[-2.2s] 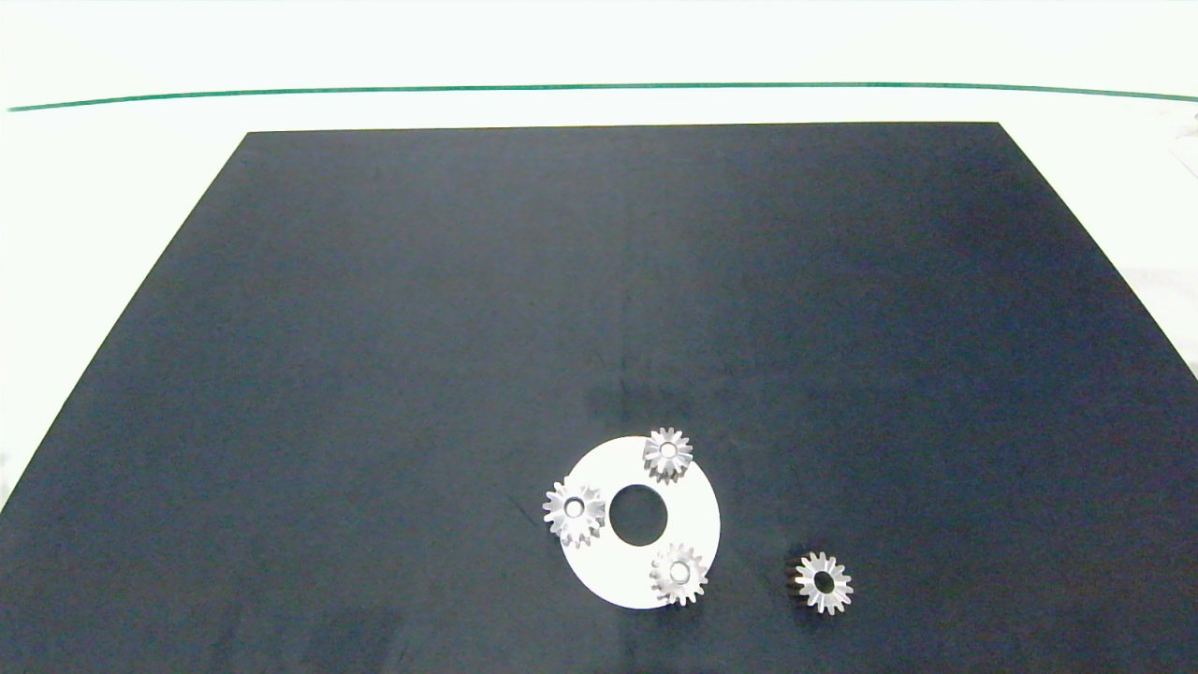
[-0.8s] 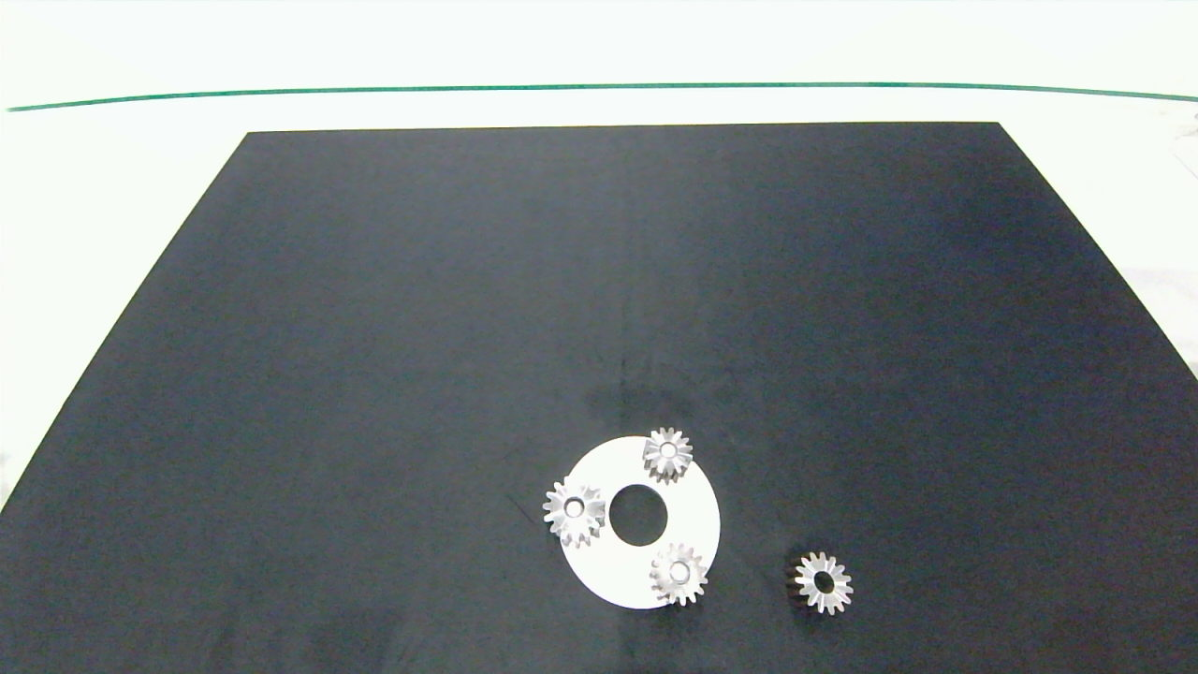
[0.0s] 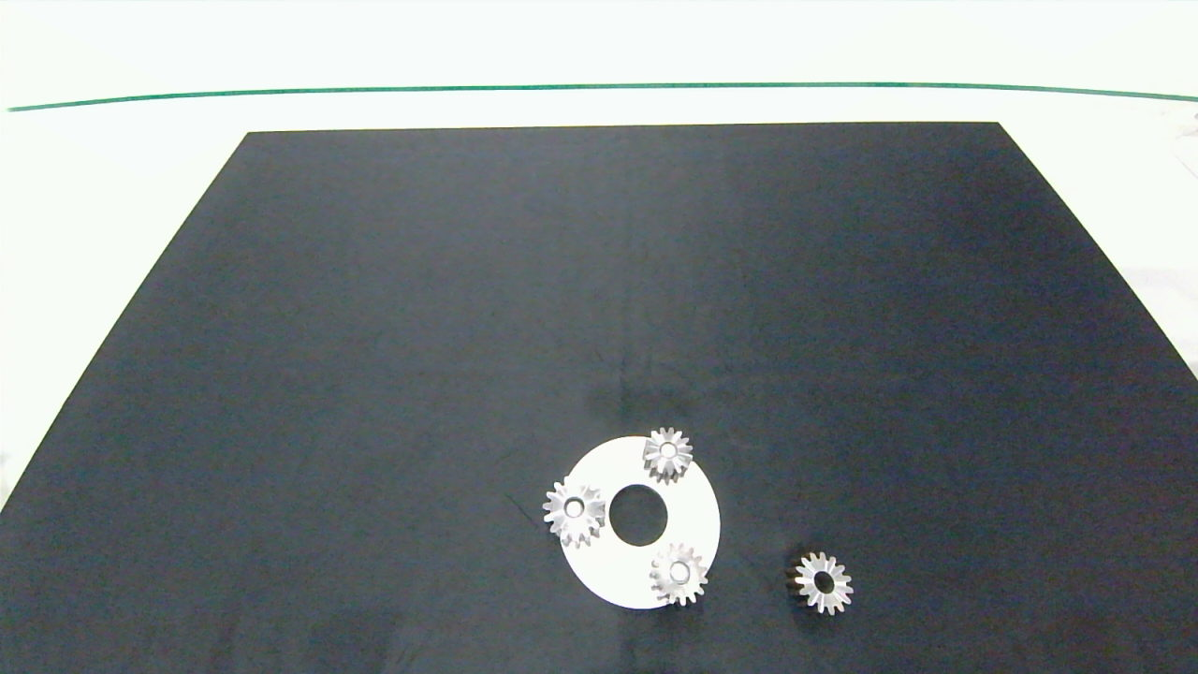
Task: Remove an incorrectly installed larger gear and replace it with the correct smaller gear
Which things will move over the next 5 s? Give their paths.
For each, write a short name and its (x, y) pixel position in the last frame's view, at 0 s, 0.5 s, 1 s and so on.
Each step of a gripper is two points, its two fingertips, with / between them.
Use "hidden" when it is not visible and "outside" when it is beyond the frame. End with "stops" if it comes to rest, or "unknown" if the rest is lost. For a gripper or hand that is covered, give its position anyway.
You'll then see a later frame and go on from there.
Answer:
robot's left gripper: outside outside outside outside (102, 437)/(224, 514) (360, 446)/(450, 531) (424, 459)/(520, 540) (480, 469)/(582, 542) (505, 466)/(605, 534) (525, 468)/(626, 537) (543, 463)/(644, 531)
robot's right gripper: outside outside outside outside outside (1180, 527)/outside (1172, 540)/outside (1168, 541)/outside (1163, 544)/outside (1154, 557)/outside (1151, 560)/outside

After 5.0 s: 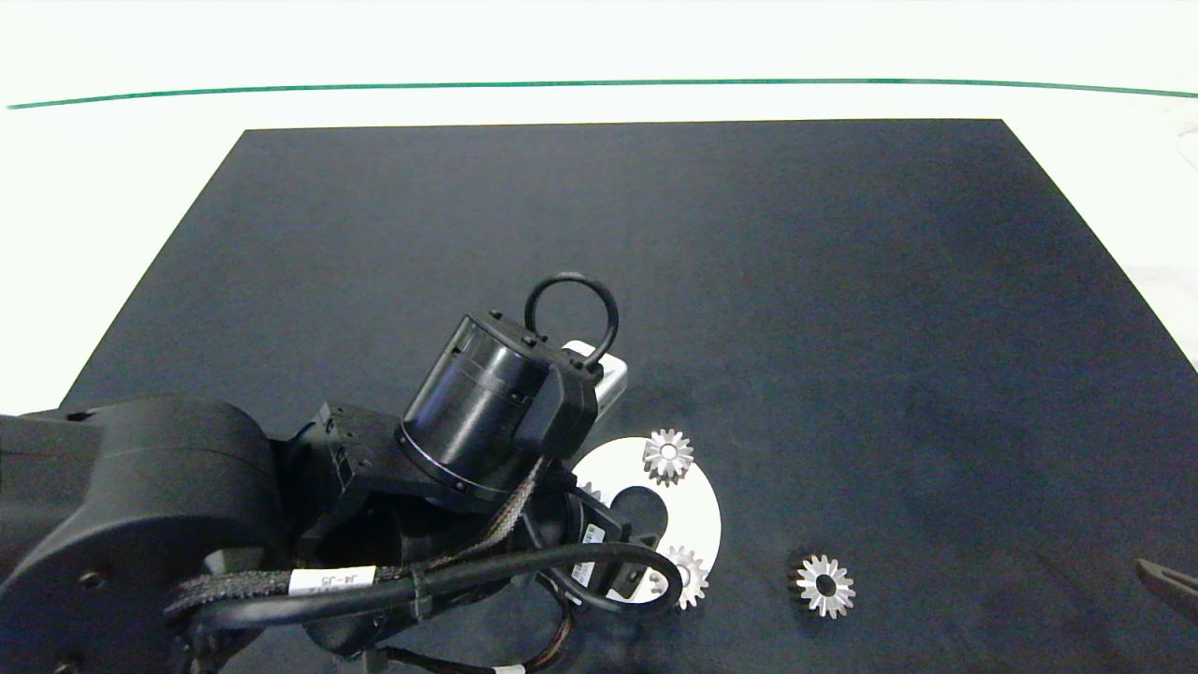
larger silver gear: (575, 513) (575, 513) (575, 513) (575, 513) (575, 513) (572, 511) (569, 507) (555, 482) (535, 443) (526, 435) (520, 438)
robot's left gripper: (543, 463)/(644, 531) (538, 465)/(638, 533) (524, 459)/(620, 523) (521, 468)/(612, 532) (526, 471)/(601, 523) (532, 477)/(594, 518) (540, 482)/(587, 514) (541, 473)/(576, 496) (514, 432)/(547, 451) (493, 421)/(524, 435) (465, 409)/(560, 452)

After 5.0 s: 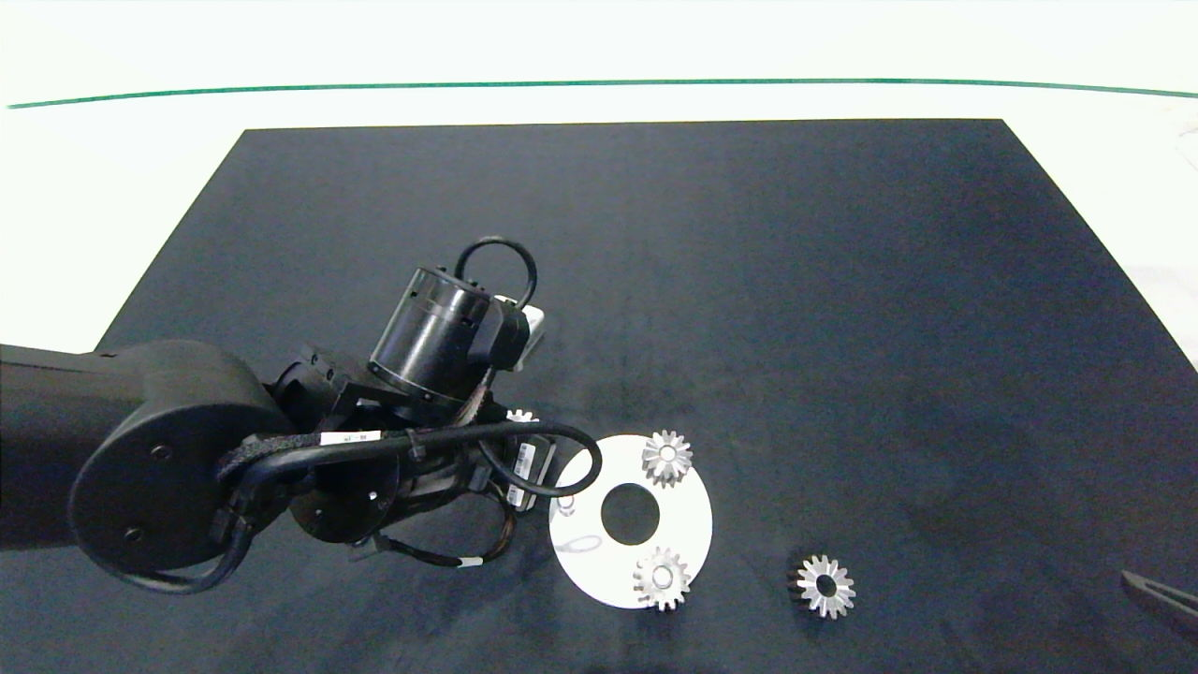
robot's left gripper: (465, 409)/(560, 452) (431, 381)/(533, 419) (209, 295)/(348, 319) (23, 233)/(203, 247) outside/(180, 236) outside/(177, 234) outside/(181, 237) (4, 229)/(187, 245) (17, 233)/(197, 250) (27, 237)/(205, 256) (34, 239)/(211, 258)
robot's right gripper: (1134, 573)/outside (1130, 581)/outside (1050, 622)/(1122, 503) (917, 642)/(976, 515) (842, 642)/(898, 523) (796, 628)/(852, 517) (786, 623)/(838, 523) (795, 611)/(840, 528) (800, 609)/(835, 543) (802, 603)/(829, 553) (805, 596)/(823, 564)

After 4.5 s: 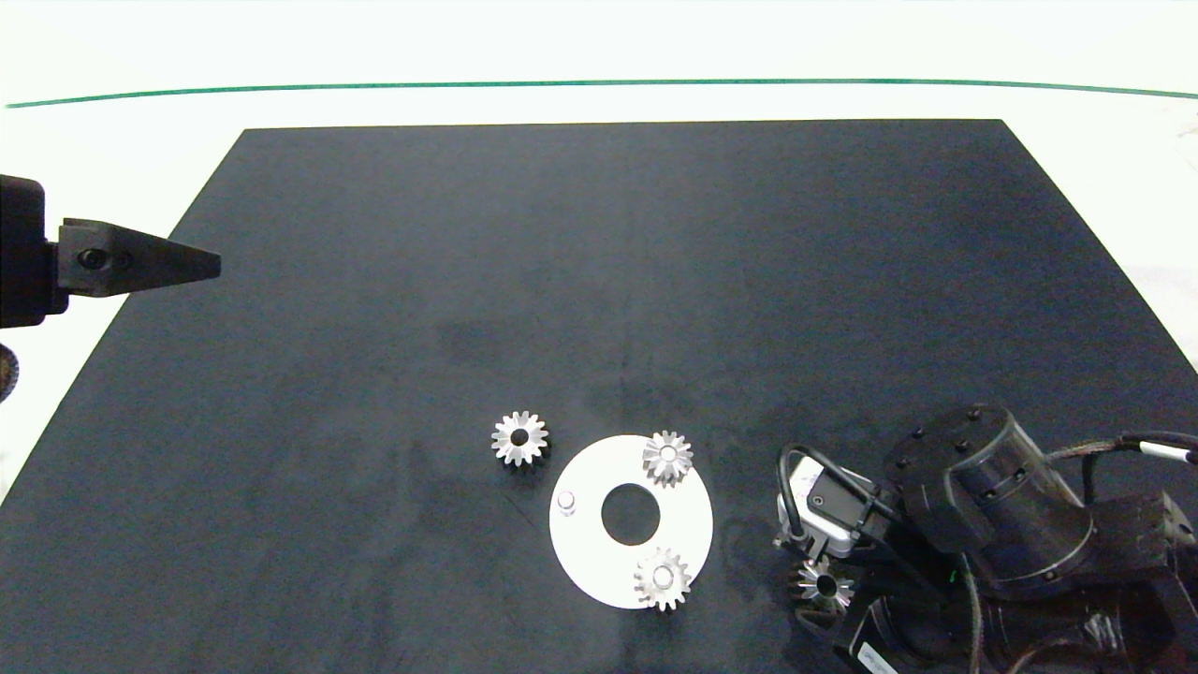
smaller silver gear: (824, 586) (813, 575) (796, 559) (747, 509) (698, 459) (640, 476) (582, 492) (578, 495) stops
robot's right gripper: (802, 603)/(830, 552) (805, 596)/(823, 563) (782, 570)/(801, 542) (757, 532)/(777, 502) (691, 472)/(713, 442) (595, 488)/(617, 457) (564, 504)/(586, 474) (554, 514)/(575, 484) stops

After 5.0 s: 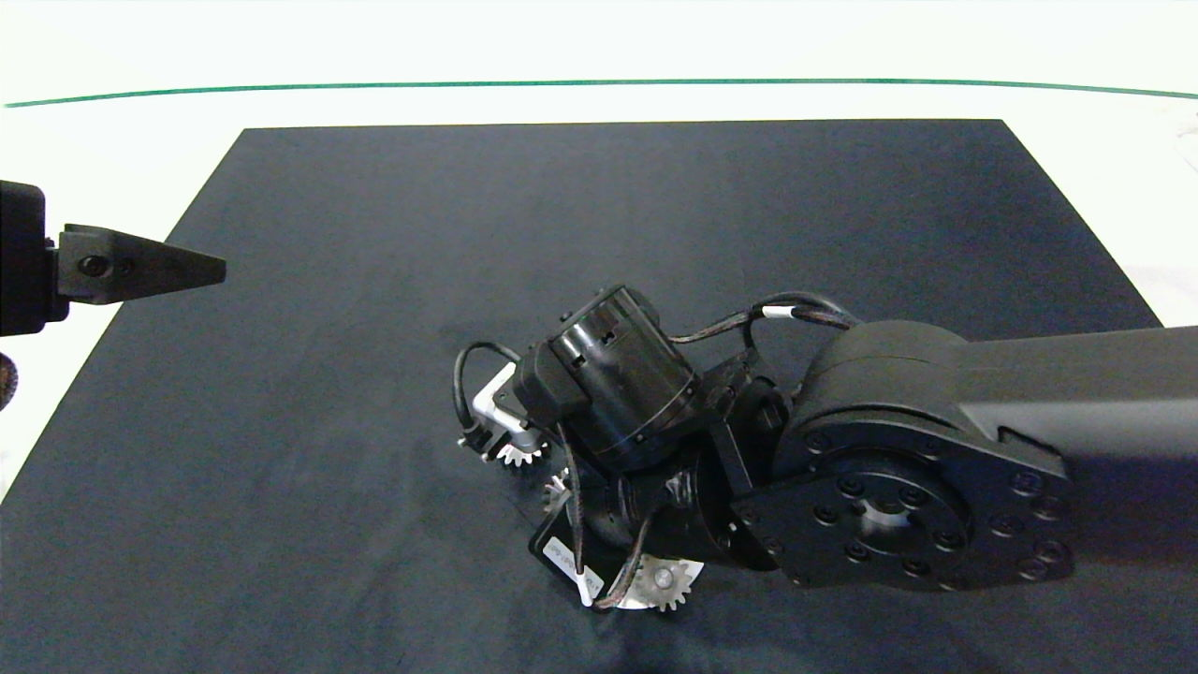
smaller silver gear: (571, 494) (571, 496) (571, 497) (570, 498) (563, 491) (564, 493) (570, 499) (571, 493) (565, 484) (555, 478) (547, 475)
white ring-shaped carrier plate: (631, 520) (631, 520) (631, 520) (630, 520) (624, 519) (624, 519) (628, 522) (625, 517) (618, 513) (610, 511) (604, 509)
small silver gear: (661, 578) (661, 578) (661, 578) (660, 578) (652, 578) (652, 579) (656, 580) (650, 577) (639, 573) (629, 570) (622, 569)
robot's right gripper: (553, 509)/(574, 480) (553, 508)/(575, 480) (555, 510)/(577, 482) (552, 509)/(574, 481) (546, 502)/(568, 474) (549, 504)/(570, 476) (561, 510)/(581, 480) (573, 510)/(593, 481) (555, 494)/(576, 466) (545, 488)/(567, 461) (535, 480)/(558, 454)

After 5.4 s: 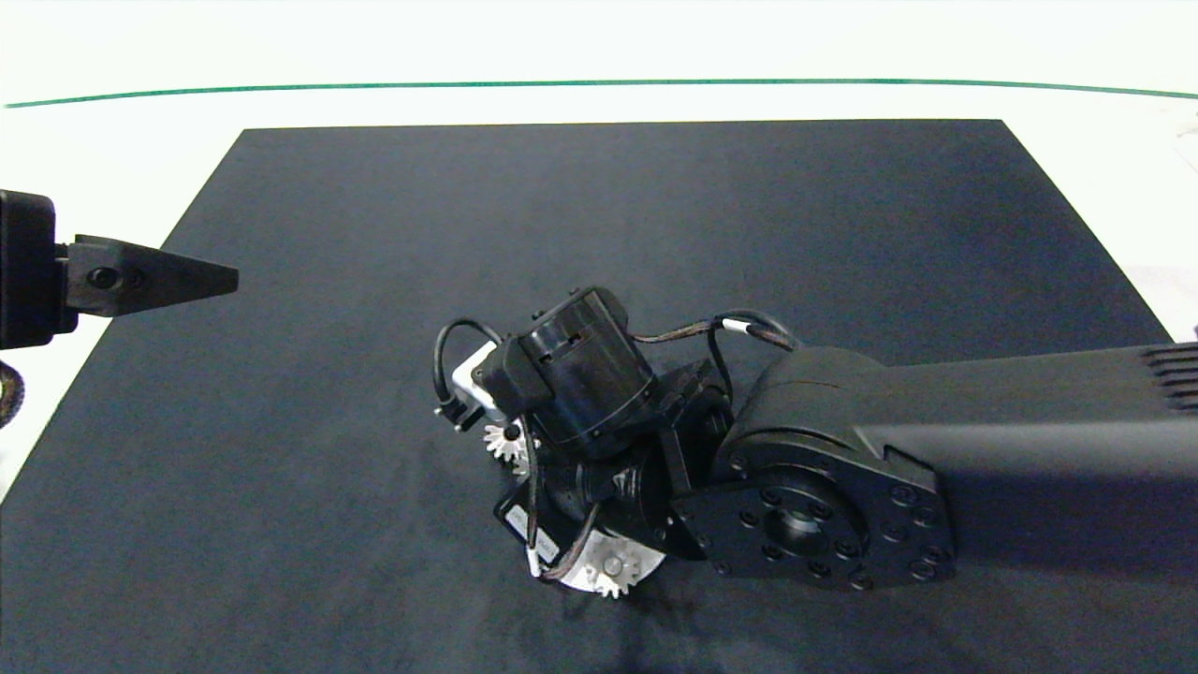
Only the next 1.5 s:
robot's left gripper: (52, 246)/(224, 269) (55, 246)/(227, 270) (59, 249)/(230, 274) (1, 232)/(182, 250)
robot's right gripper: (524, 478)/(547, 452) (499, 523)/(578, 433) (509, 525)/(589, 433) (661, 536)/(749, 445)

